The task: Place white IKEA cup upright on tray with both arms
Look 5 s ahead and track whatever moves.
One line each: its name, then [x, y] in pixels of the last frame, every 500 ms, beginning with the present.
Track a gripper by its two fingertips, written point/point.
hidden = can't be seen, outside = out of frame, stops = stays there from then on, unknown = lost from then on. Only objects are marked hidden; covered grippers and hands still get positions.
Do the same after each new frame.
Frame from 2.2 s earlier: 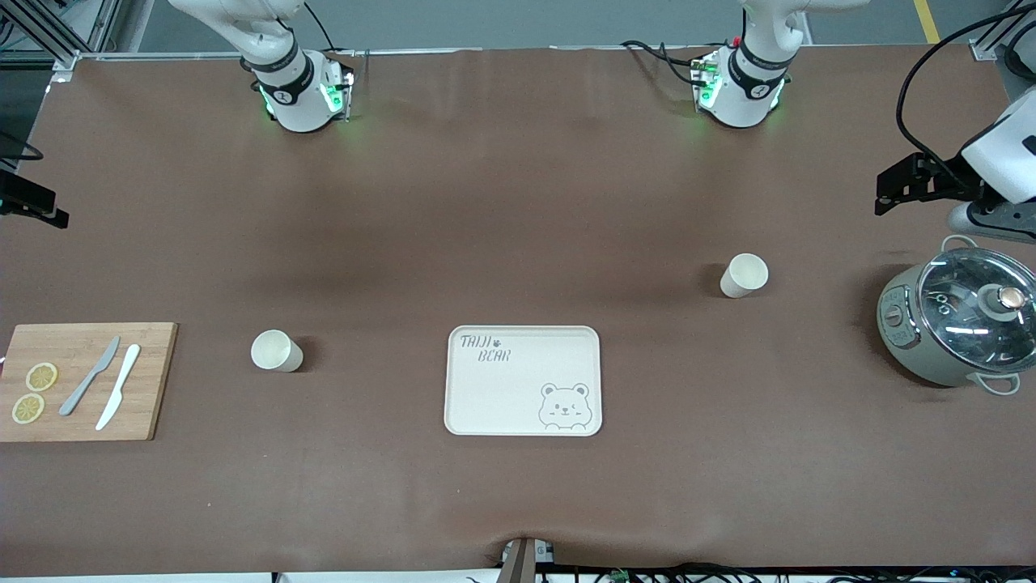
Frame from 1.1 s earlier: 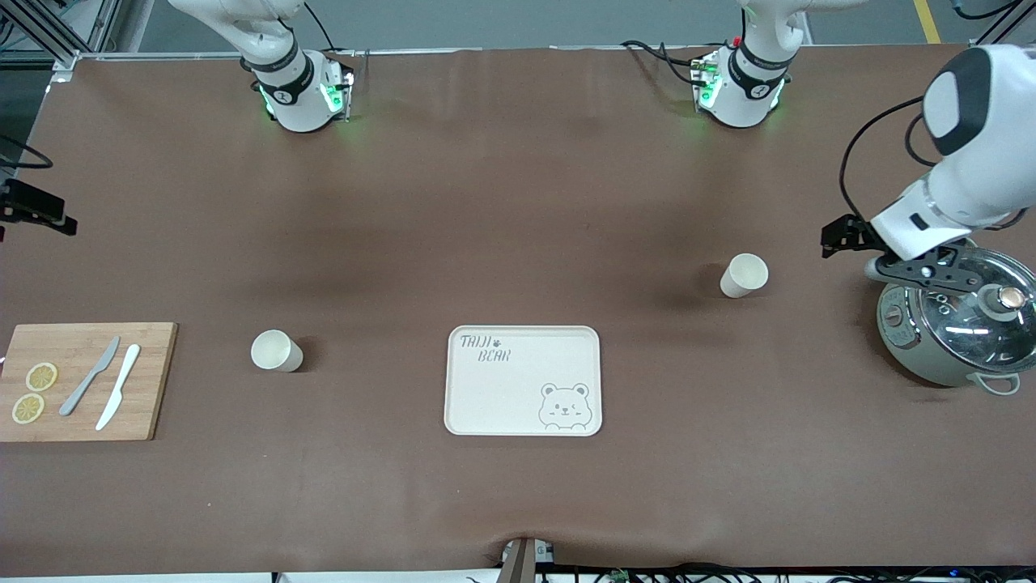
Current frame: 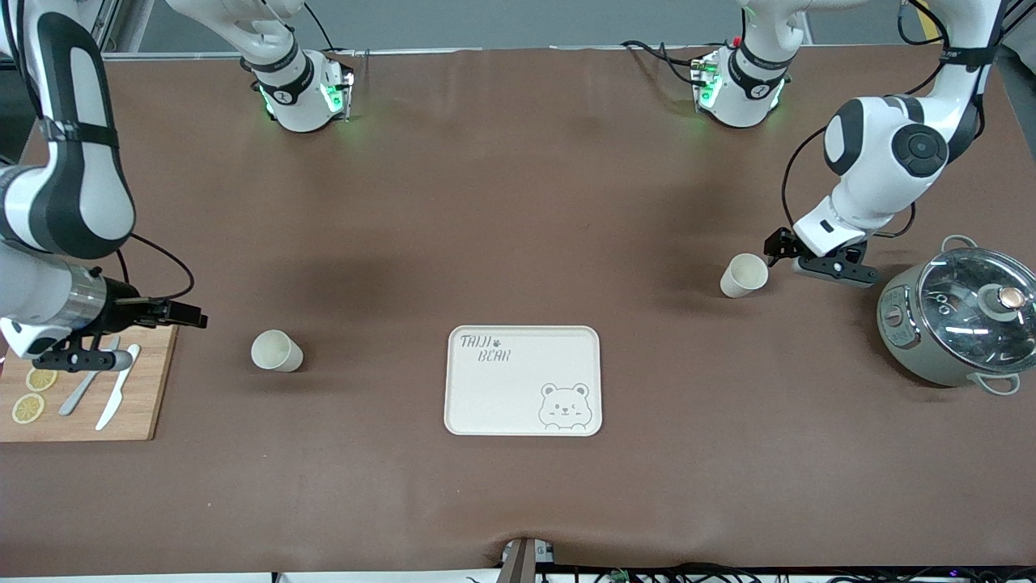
white cup: [277, 350] [277, 350] [277, 350] [277, 350] [277, 350] [277, 350] [275, 347] [300, 345] [328, 344] [356, 342] [416, 336]
white cup: [743, 275] [743, 275] [743, 275] [743, 275] [743, 275] [739, 282] [703, 299] [661, 318] [619, 337] [577, 356] [561, 363]
robot's left gripper: [771, 264]/[817, 274] [761, 272]/[805, 281] [737, 280]/[779, 290] [736, 282]/[776, 292] [744, 282]/[761, 285] [749, 286]/[751, 287] [718, 305]/[719, 305] [668, 329]/[670, 329] [631, 346]/[632, 346] [586, 357]/[588, 357] [573, 366]/[575, 365]
robot's right gripper: [157, 323]/[204, 323] [195, 338]/[239, 338] [209, 346]/[252, 346] [230, 347]/[272, 346] [239, 348]/[280, 347] [244, 349]/[279, 348] [262, 349]/[266, 349] [264, 350]/[266, 350] [272, 352]/[274, 352] [337, 342]/[339, 342] [409, 328]/[411, 328]

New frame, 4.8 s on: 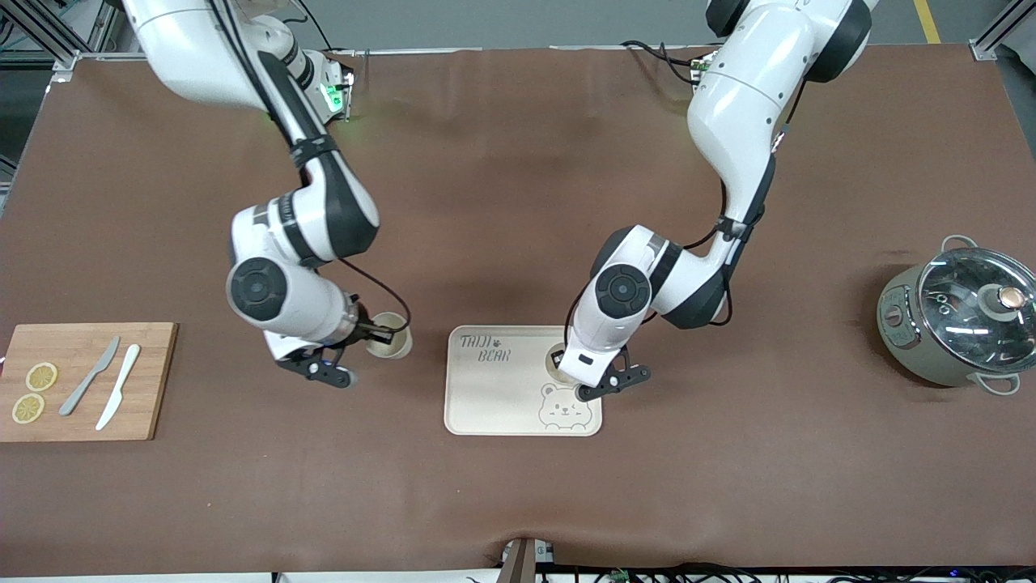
white cup: [388, 335] [446, 337] [469, 351] [483, 359] stops
robot's left gripper: [578, 364]/[580, 363] [572, 366]/[574, 366] [571, 365]/[572, 364] [562, 369]/[585, 362] [561, 371]/[603, 357] [603, 369]/[648, 354] [639, 361]/[689, 348] [728, 330]/[785, 322] [829, 292]/[893, 294] [835, 251]/[900, 253] [887, 211]/[955, 209]
robot's right gripper: [375, 333]/[376, 334] [436, 333]/[438, 333] [457, 346]/[459, 347] [475, 354]/[476, 355] [479, 355]/[480, 356] [473, 352]/[484, 360] [460, 343]/[492, 367] [457, 341]/[490, 365] [450, 318]/[486, 343] [416, 268]/[460, 294] [328, 203]/[380, 228]

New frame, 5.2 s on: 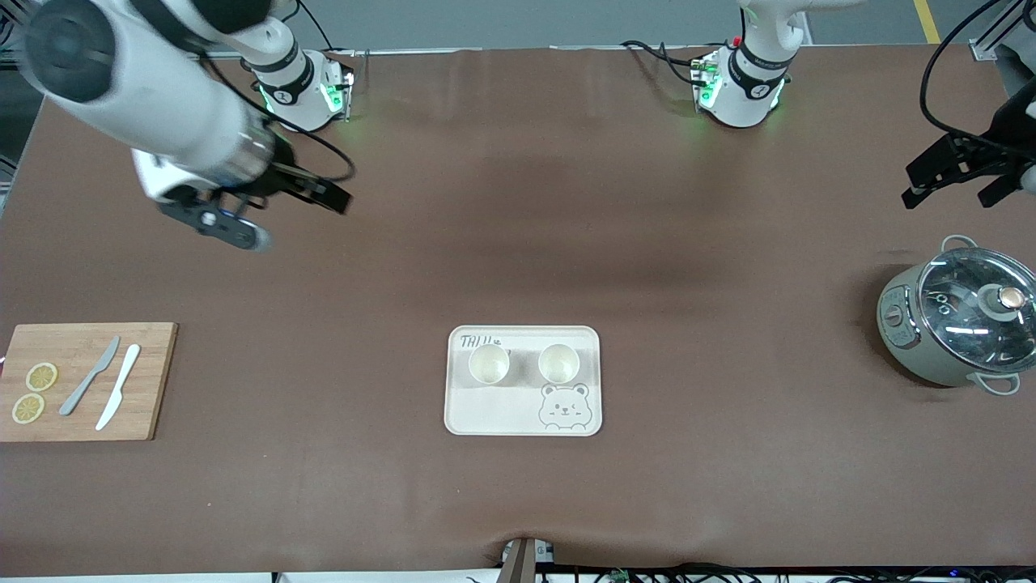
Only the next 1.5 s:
robot's left gripper: [908, 204]/[978, 202] [881, 211]/[952, 215] [873, 211]/[946, 224] [867, 218]/[938, 232]
robot's right gripper: [284, 182]/[339, 204] [117, 160]/[179, 170] [51, 201]/[116, 202] [41, 217]/[105, 216]

